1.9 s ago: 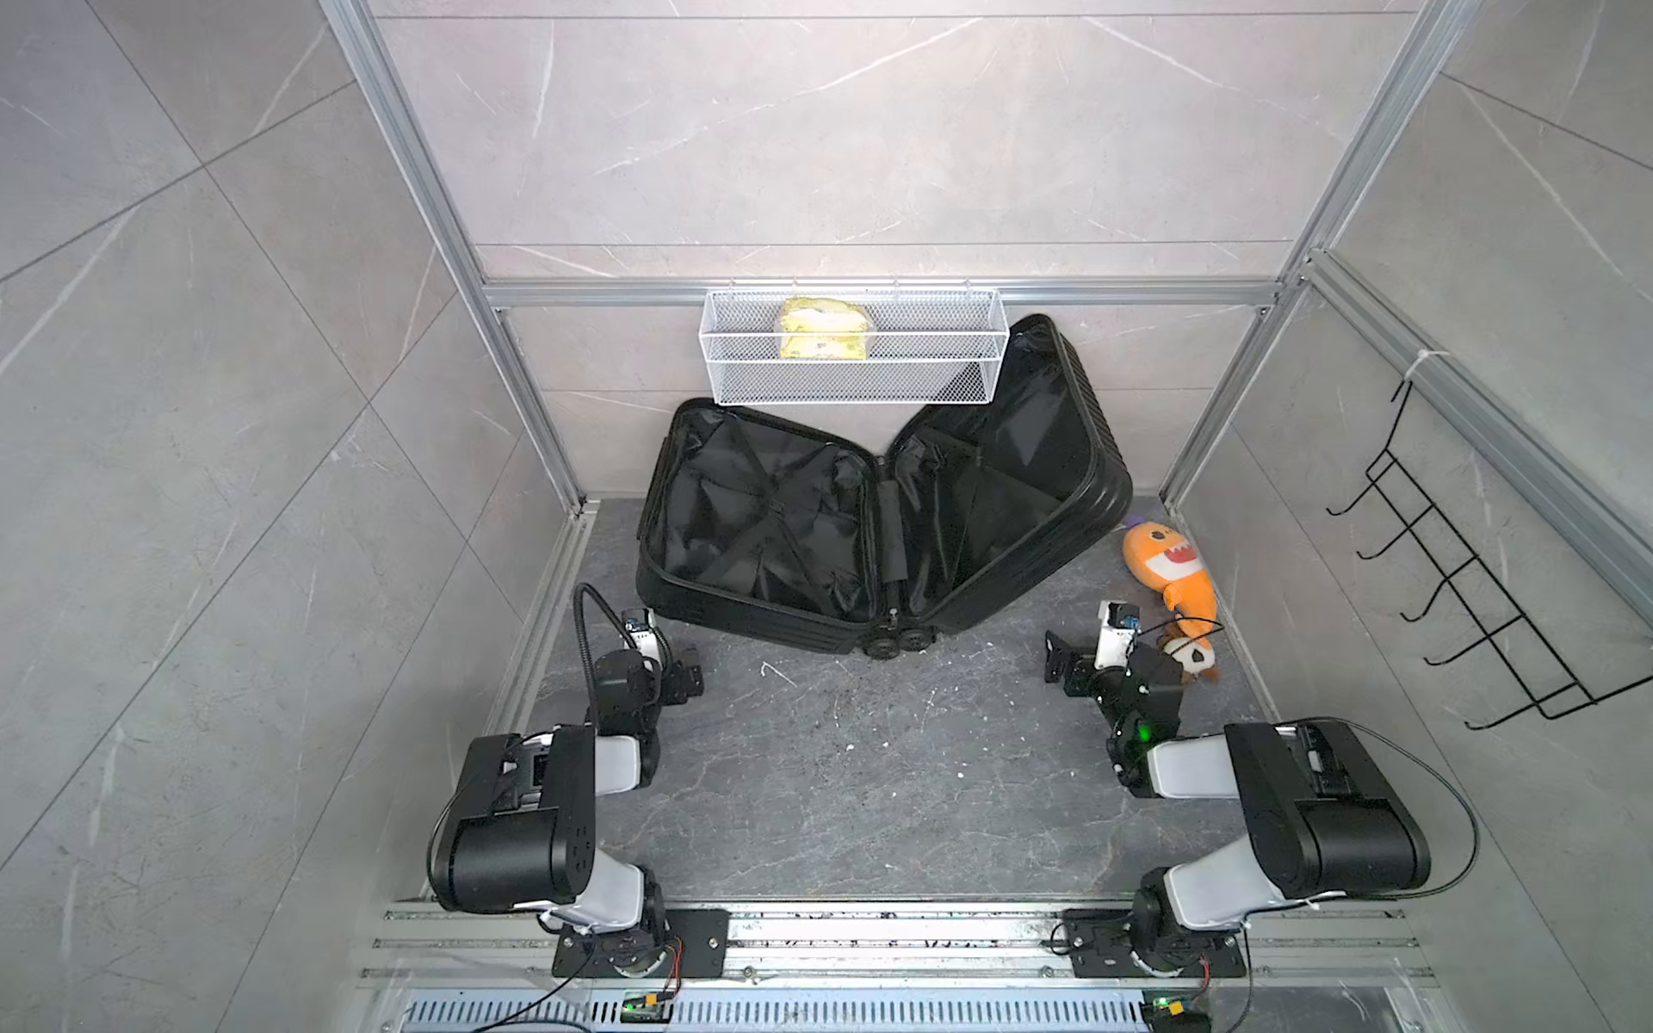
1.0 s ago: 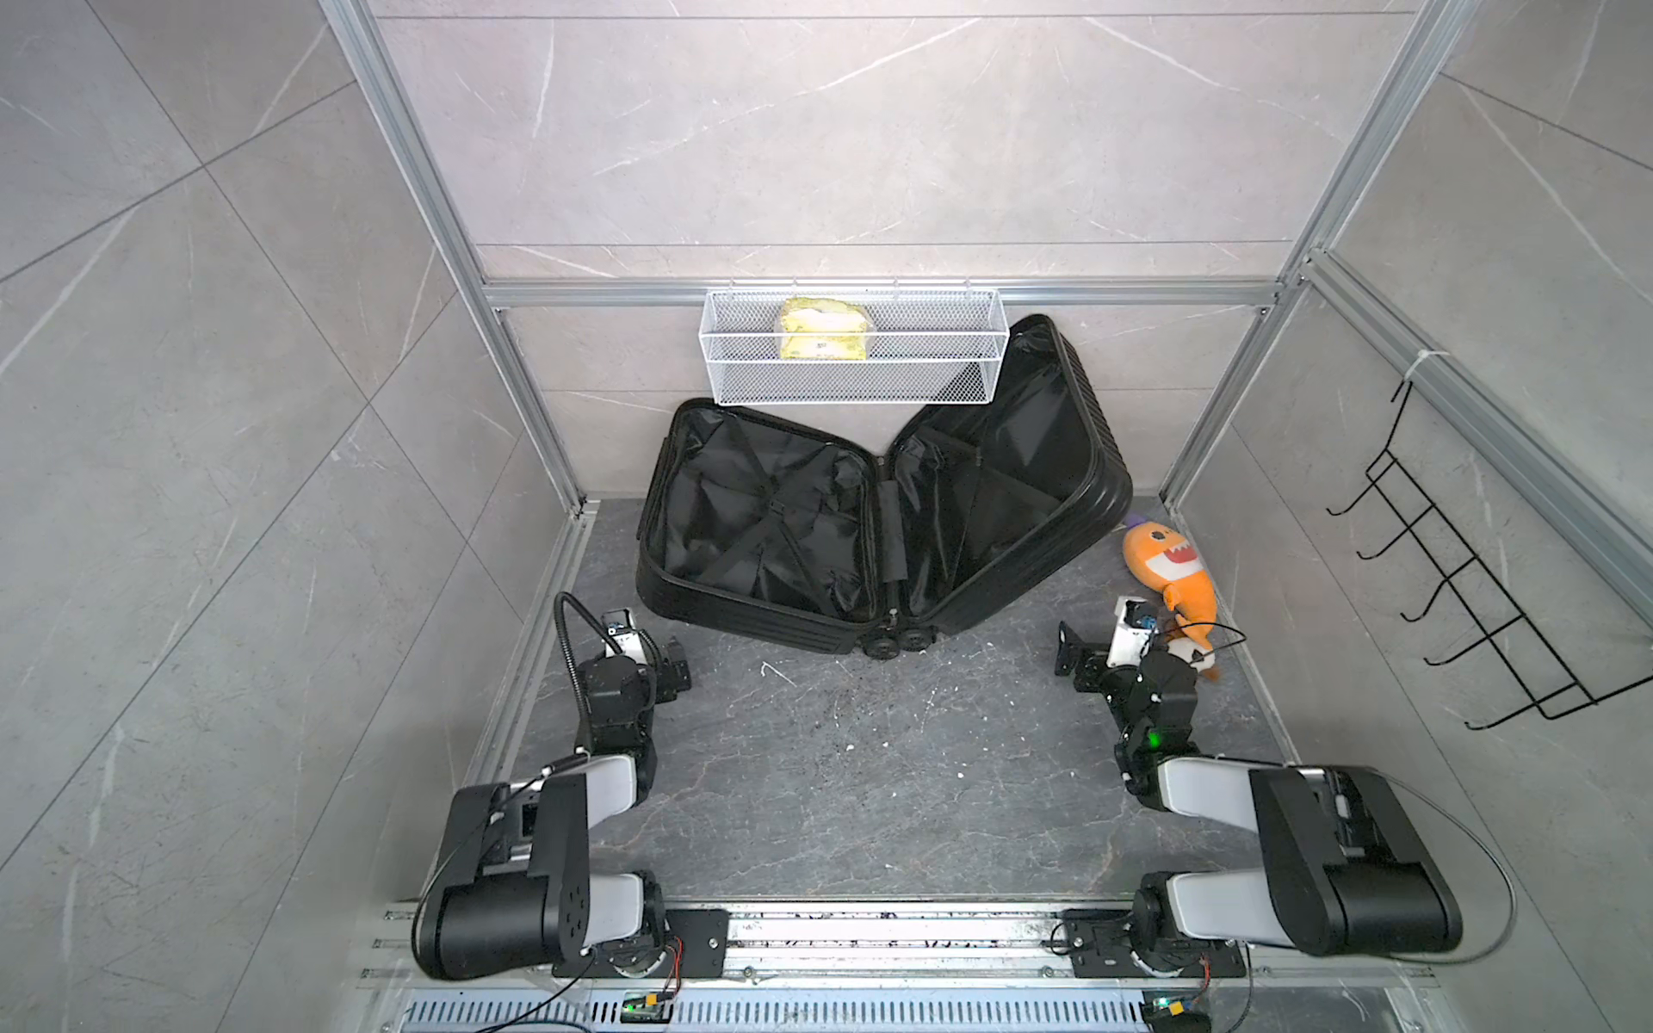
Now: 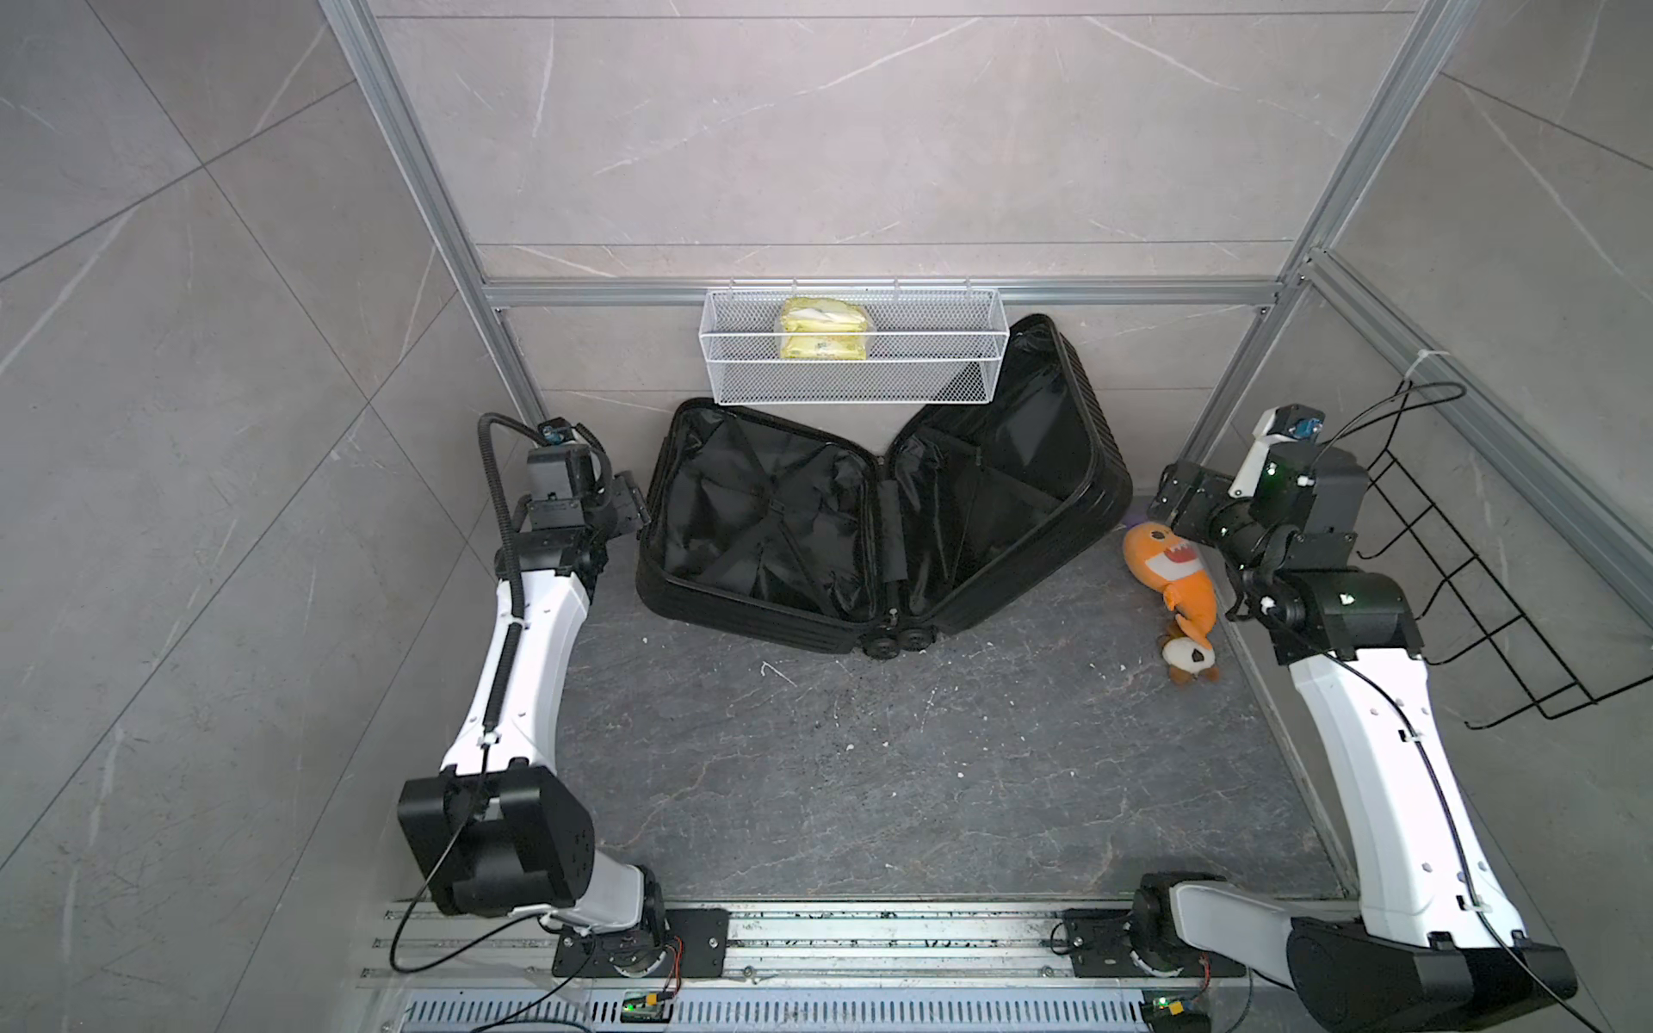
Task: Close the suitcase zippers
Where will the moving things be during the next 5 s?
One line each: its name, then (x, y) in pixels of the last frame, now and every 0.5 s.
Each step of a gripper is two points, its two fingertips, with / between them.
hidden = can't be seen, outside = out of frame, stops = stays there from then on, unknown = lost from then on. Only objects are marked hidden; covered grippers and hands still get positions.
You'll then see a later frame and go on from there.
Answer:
black hard-shell suitcase: (883, 511) (881, 511) (879, 511) (879, 511) (881, 515) (868, 534) (821, 562) (809, 562) (824, 555) (835, 557) (852, 566)
robot's left gripper: (584, 507)/(632, 490) (634, 487)/(660, 482) (652, 494)/(673, 493) (645, 505)/(673, 505) (652, 508)/(655, 508) (648, 527)/(652, 527) (616, 509)/(621, 509) (658, 475)/(665, 476) (729, 455)/(738, 455) (826, 445)/(850, 446) (989, 501)/(1034, 511)
robot's right gripper: (1166, 473)/(1247, 497) (1116, 434)/(1193, 446) (1068, 421)/(1140, 426) (1051, 447)/(1121, 451) (1067, 459)/(1139, 464) (1075, 522)/(1142, 528) (1040, 618)/(1089, 628) (1001, 671)/(1045, 683) (984, 671)/(1028, 683) (972, 670)/(1017, 683) (983, 664)/(1032, 679)

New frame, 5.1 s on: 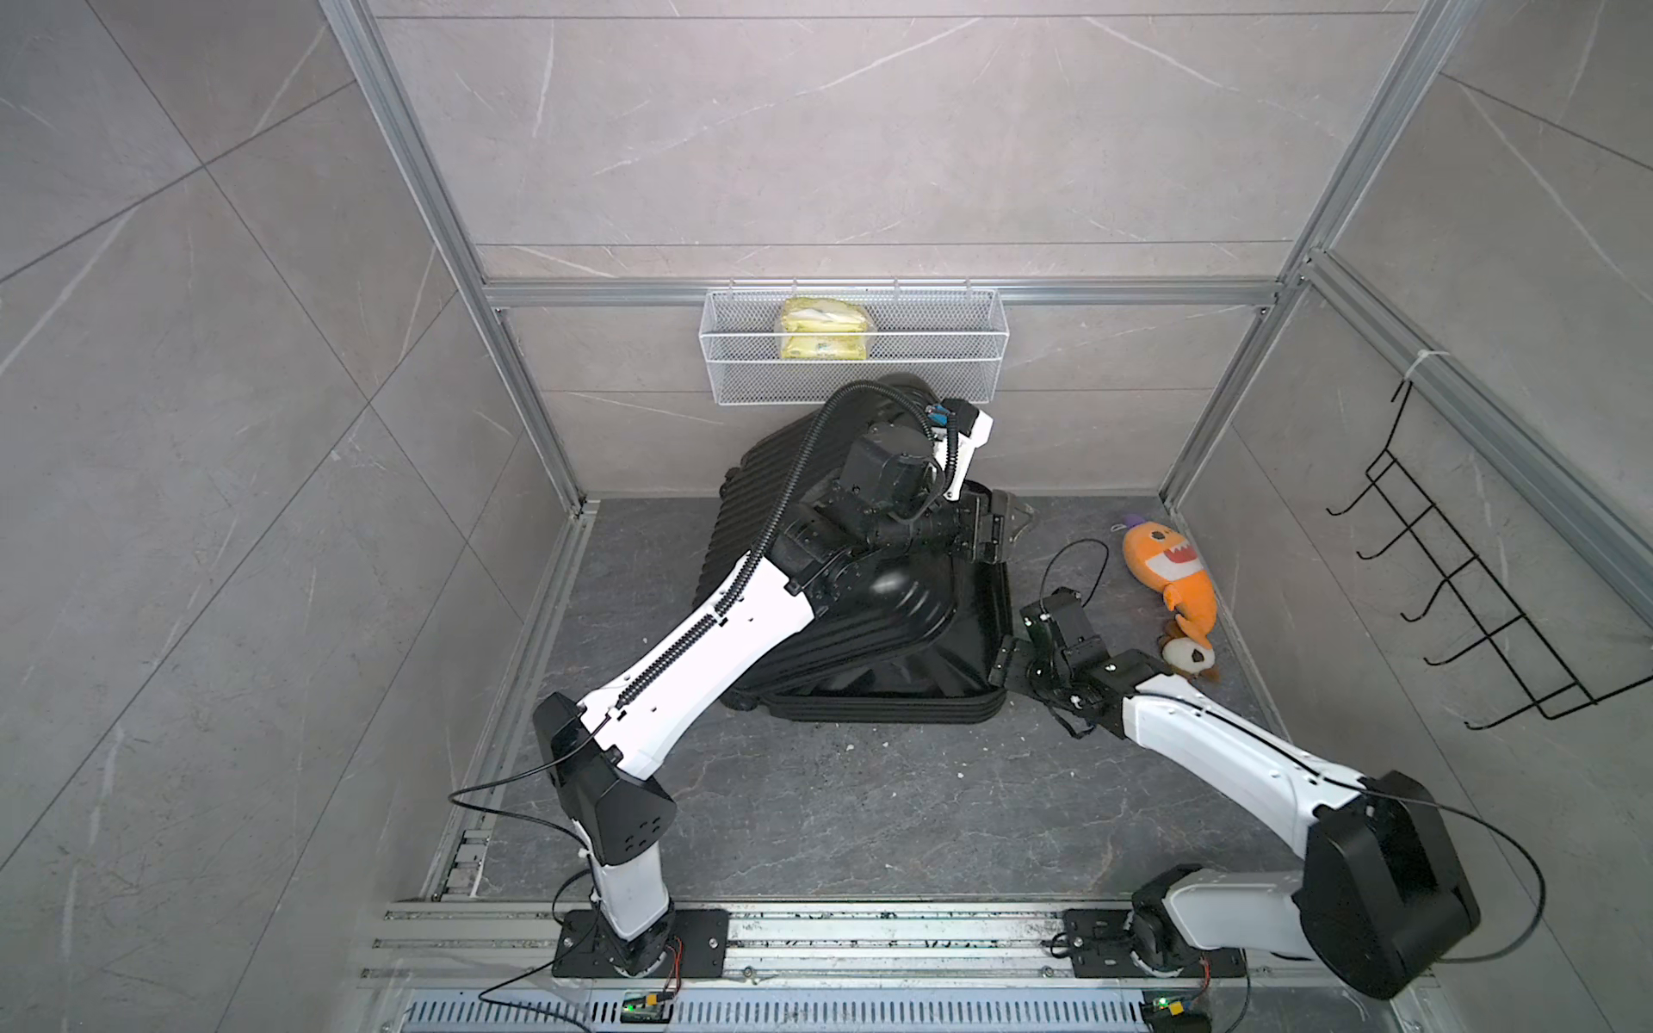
black hard-shell suitcase: (855, 568) (886, 591) (886, 591) (886, 591) (886, 591) (886, 591) (886, 591) (888, 589) (893, 607) (894, 599) (874, 586)
robot's left gripper: (985, 503)/(1037, 516) (890, 496)/(951, 511) (775, 596)/(834, 610) (657, 600)/(714, 611) (702, 630)/(724, 678) (695, 597)/(712, 648) (712, 587)/(724, 648) (742, 616)/(745, 651) (781, 683)/(784, 715) (825, 696)/(845, 720) (861, 697)/(889, 711)
robot's right gripper: (995, 661)/(1046, 677) (1057, 664)/(1113, 682) (1051, 619)/(1099, 630) (1015, 611)/(1060, 616) (1014, 624)/(1061, 627) (1011, 625)/(1056, 628) (1010, 626)/(1056, 628) (1009, 626)/(1056, 628) (1028, 629)/(1080, 631) (1051, 627)/(1106, 629) (1031, 661)/(1078, 661)

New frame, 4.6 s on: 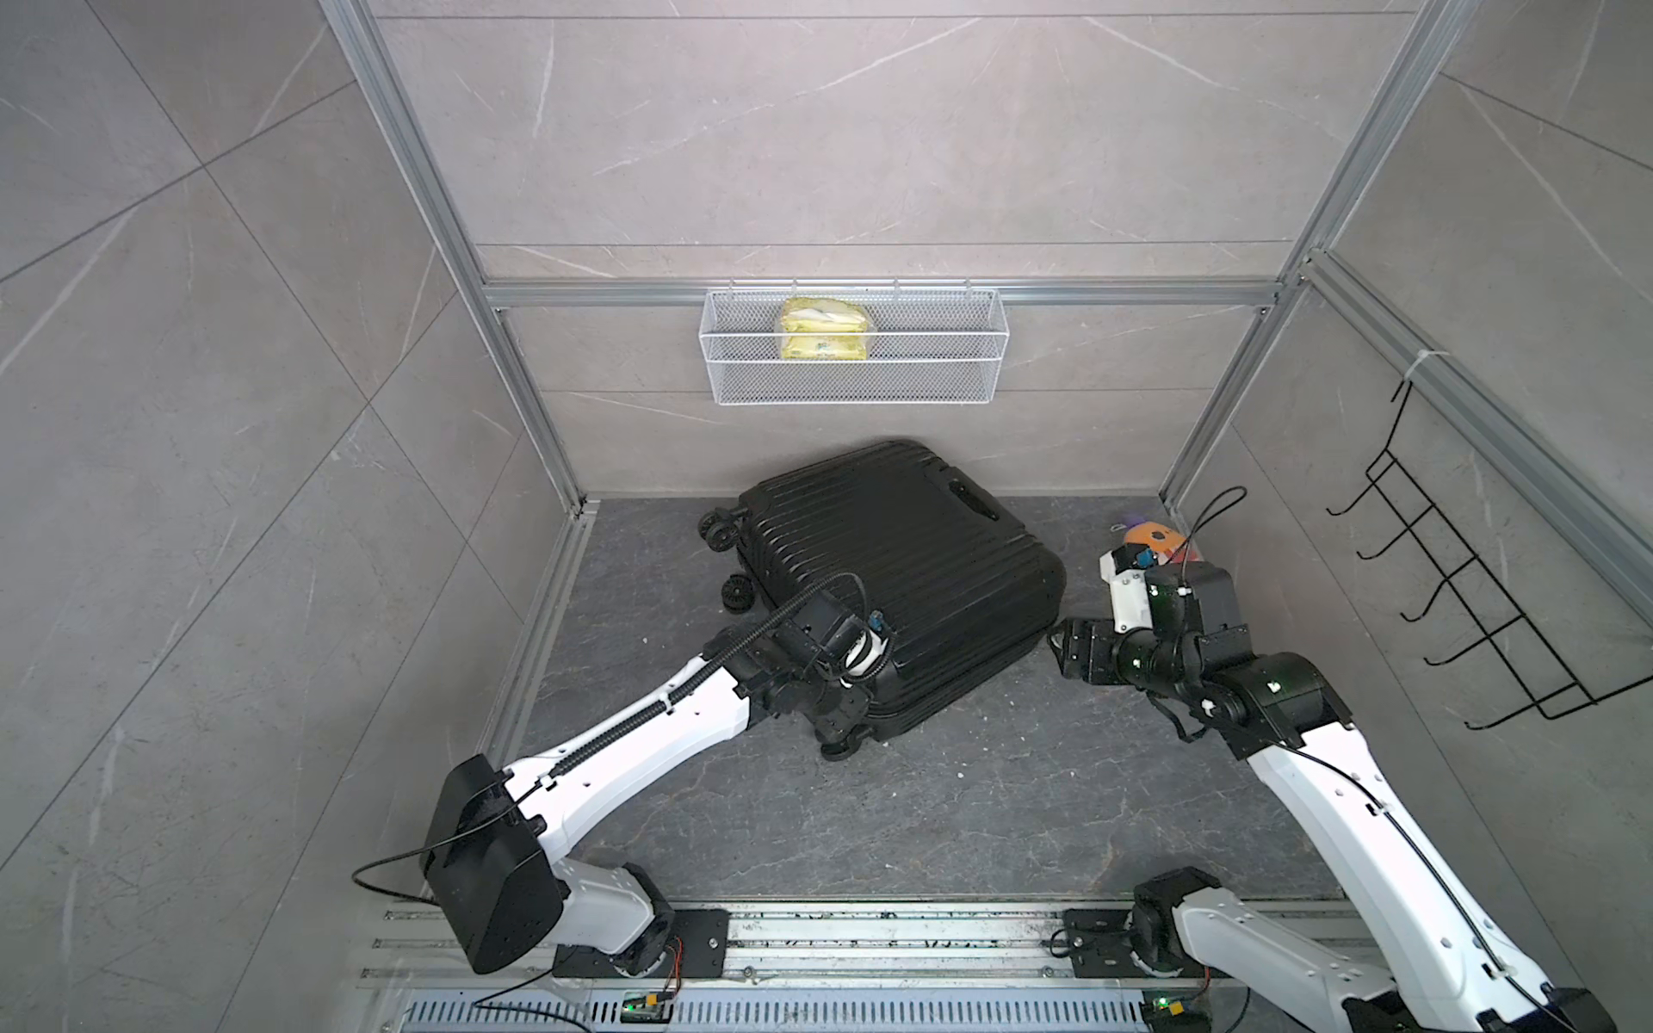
black hard-shell suitcase: (888, 589) (871, 586) (857, 579) (856, 567) (858, 566) (858, 566) (858, 567) (858, 570) (853, 572) stops
robot's left gripper: (836, 687)/(859, 708) (872, 700)/(901, 713) (935, 687)/(967, 692) (972, 658)/(1021, 665) (826, 592)/(890, 607) (661, 634)/(729, 635) (701, 625)/(746, 621) (719, 637)/(744, 631) (707, 660)/(734, 652) stops
robot's right gripper: (1049, 636)/(1104, 636) (1022, 656)/(1064, 656) (986, 623)/(1017, 624) (1002, 593)/(1039, 595) (1040, 632)/(1087, 635) (1012, 677)/(1055, 669) (987, 715)/(1025, 702) (957, 726)/(988, 711) (948, 699)/(969, 688) stops

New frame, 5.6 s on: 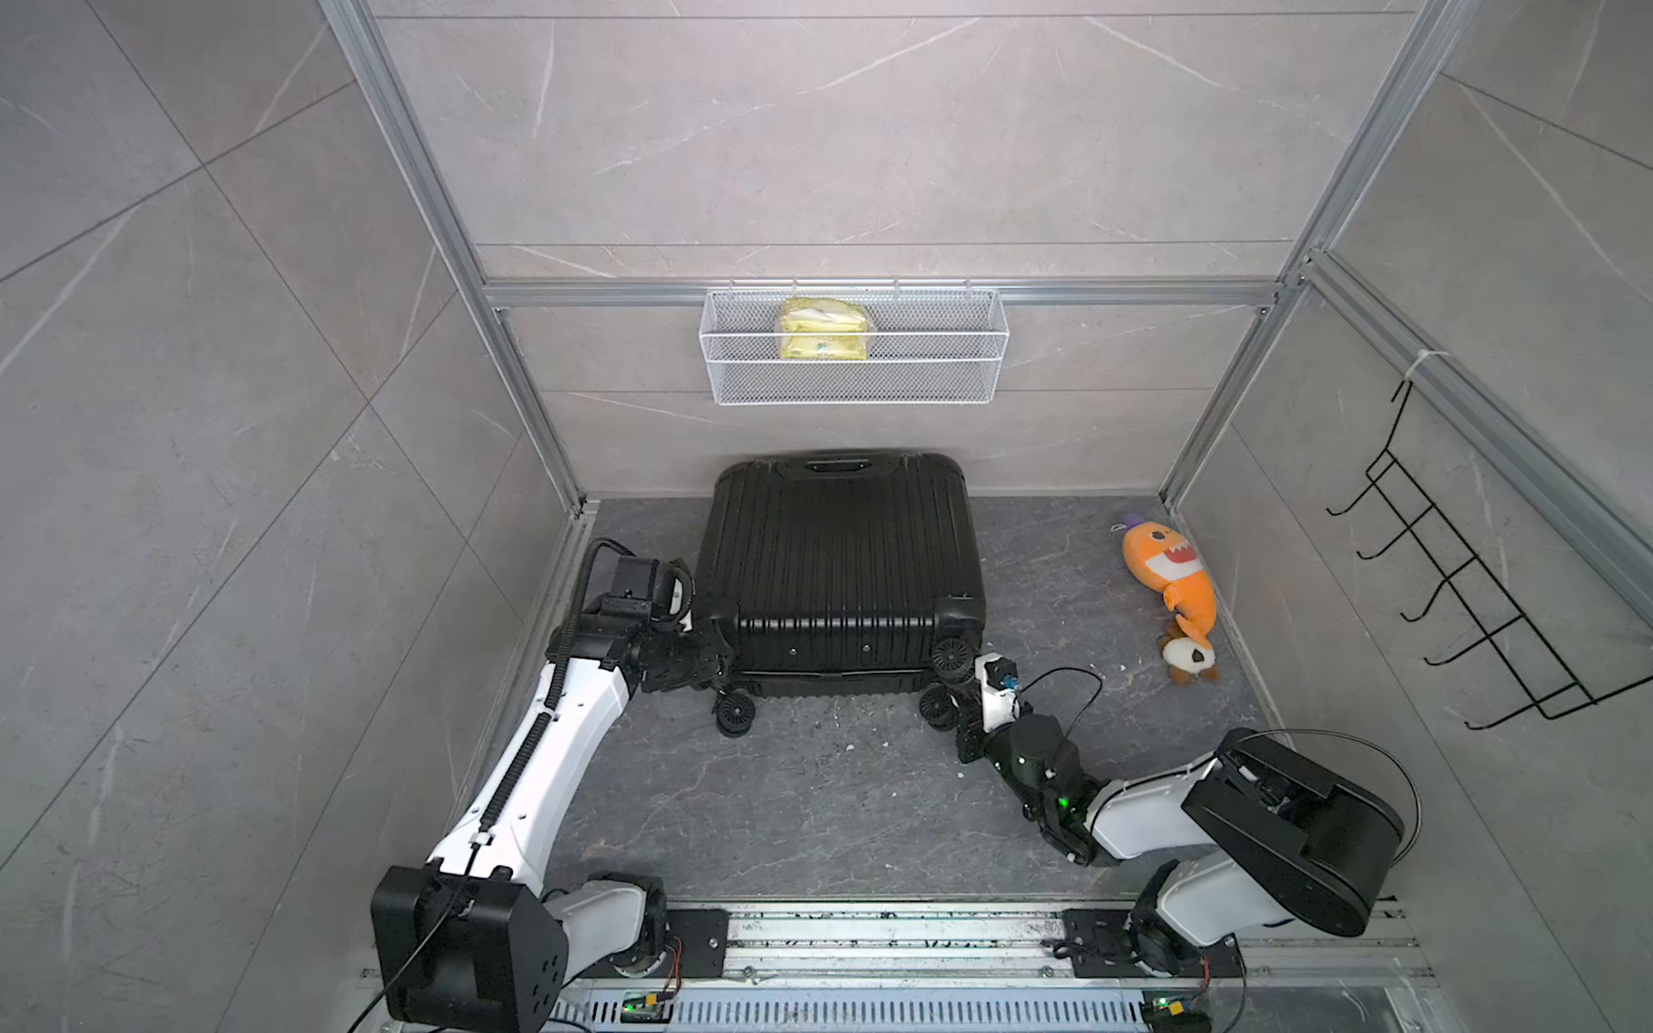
robot's right gripper: (948, 689)/(964, 683) (941, 675)/(957, 670) (956, 667)/(957, 666) (974, 675)/(979, 674) (949, 691)/(973, 681) (939, 689)/(962, 679) (934, 682)/(955, 673) (932, 671)/(953, 664) (928, 660)/(946, 655) (943, 660)/(943, 659) (970, 657)/(971, 657)

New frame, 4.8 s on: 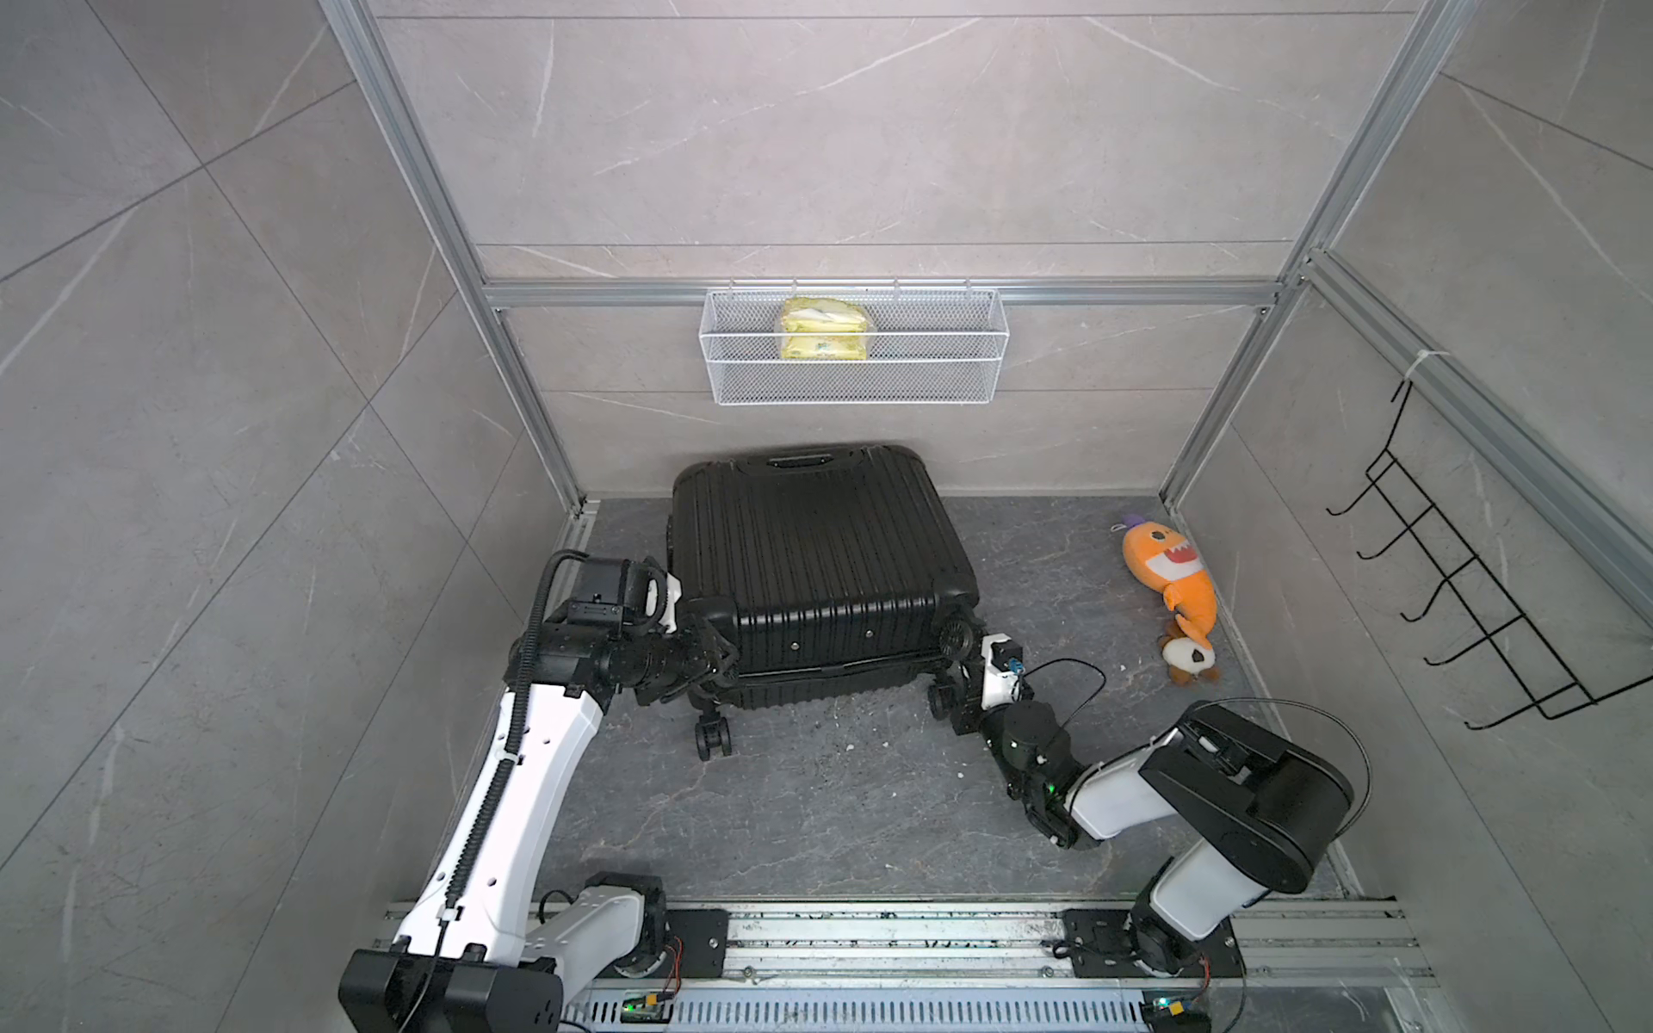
black hard-shell suitcase: (819, 576) (814, 578) (803, 579) (803, 581) (796, 581) (796, 581) (790, 582) stops
robot's left gripper: (708, 668)/(734, 654) (685, 666)/(712, 656) (636, 620)/(692, 610) (735, 607)/(790, 612) (878, 657)/(937, 668) (916, 668)/(969, 675) (898, 672)/(931, 675) (890, 676)/(922, 679) stops
robot's right gripper: (964, 658)/(964, 658) (971, 662)/(972, 662) (981, 681)/(982, 681) (963, 688)/(982, 681) (967, 691)/(993, 682) (968, 693)/(997, 682) (945, 715)/(971, 699) (921, 711)/(944, 694) (908, 701)/(928, 687) (904, 692)/(910, 688) (914, 692)/(915, 691)

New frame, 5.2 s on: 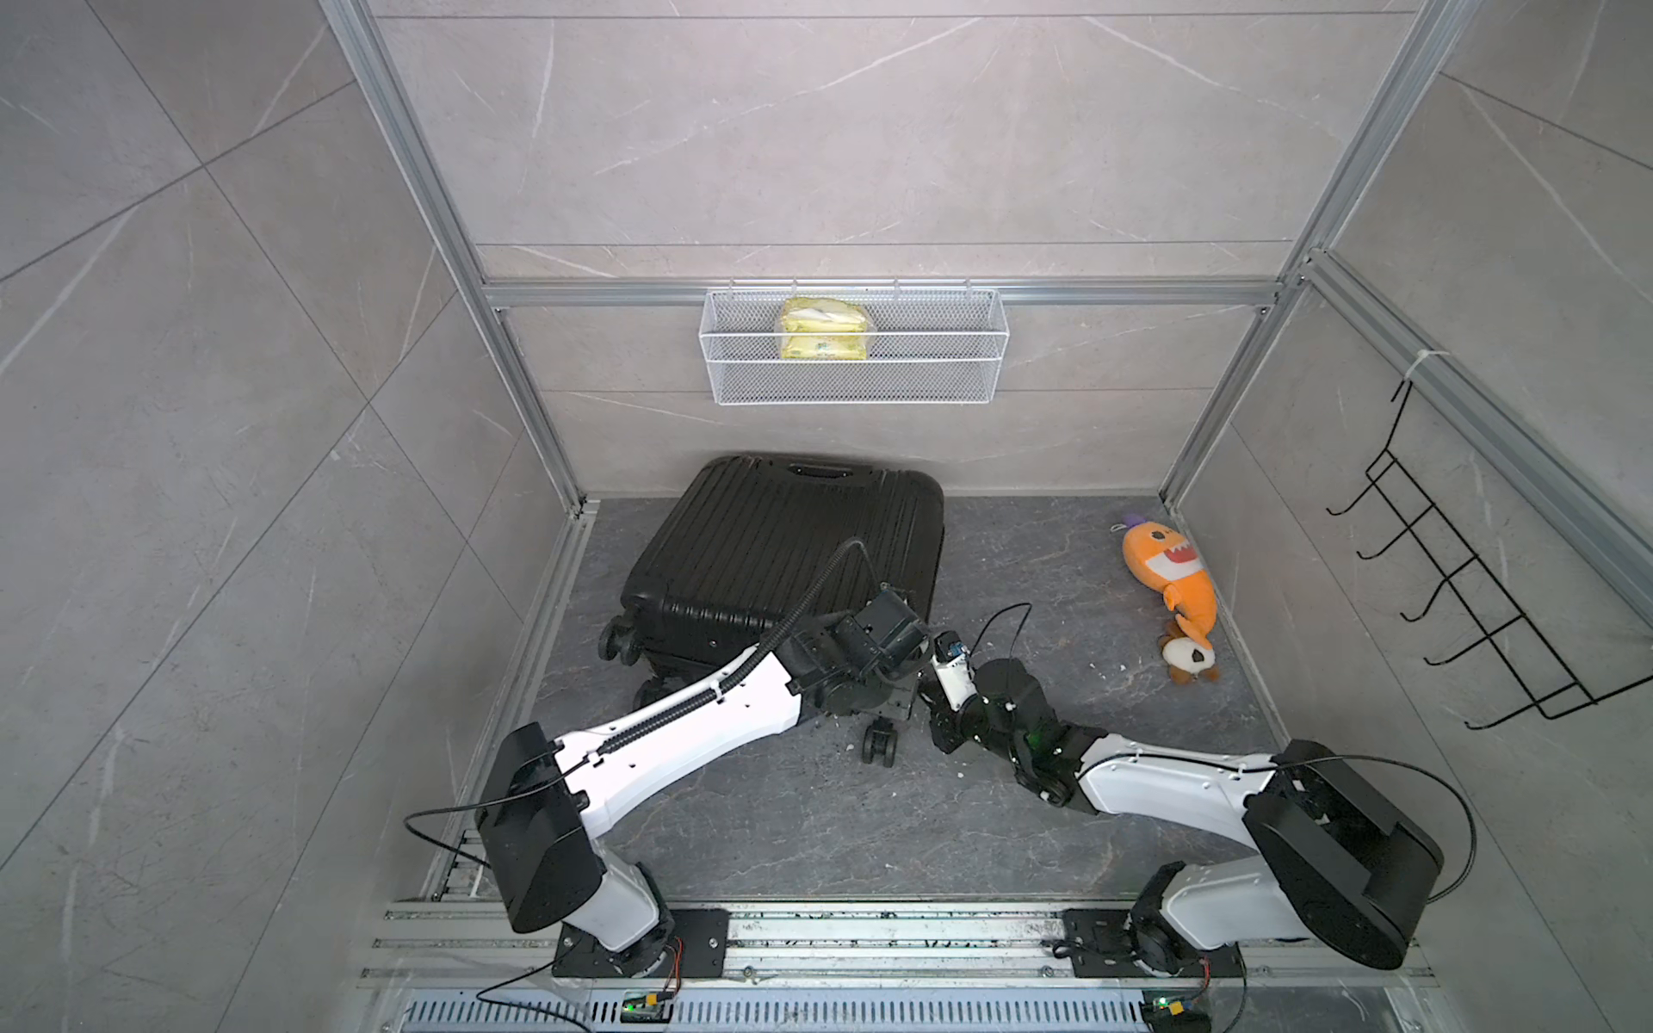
black hard-shell suitcase: (783, 586) (794, 597) (818, 605) (835, 607) (849, 607) (826, 619) (794, 633) (762, 648) (758, 645) stops
robot's left gripper: (876, 684)/(908, 691) (840, 708)/(871, 722) (833, 717)/(864, 734) (844, 727)/(871, 746) (828, 720)/(860, 740) (760, 697)/(821, 723) (774, 585)/(842, 596) (860, 561)/(917, 559) (842, 559)/(893, 551) (847, 564)/(883, 558) (862, 562)/(879, 560)
robot's right gripper: (919, 688)/(920, 687) (946, 648)/(947, 648) (989, 616)/(990, 616) (1015, 611)/(1015, 611) (1019, 620)/(1020, 620) (1042, 649)/(1043, 649) (1000, 701)/(1001, 700) (939, 728)/(940, 727) (925, 726)/(926, 726) stops

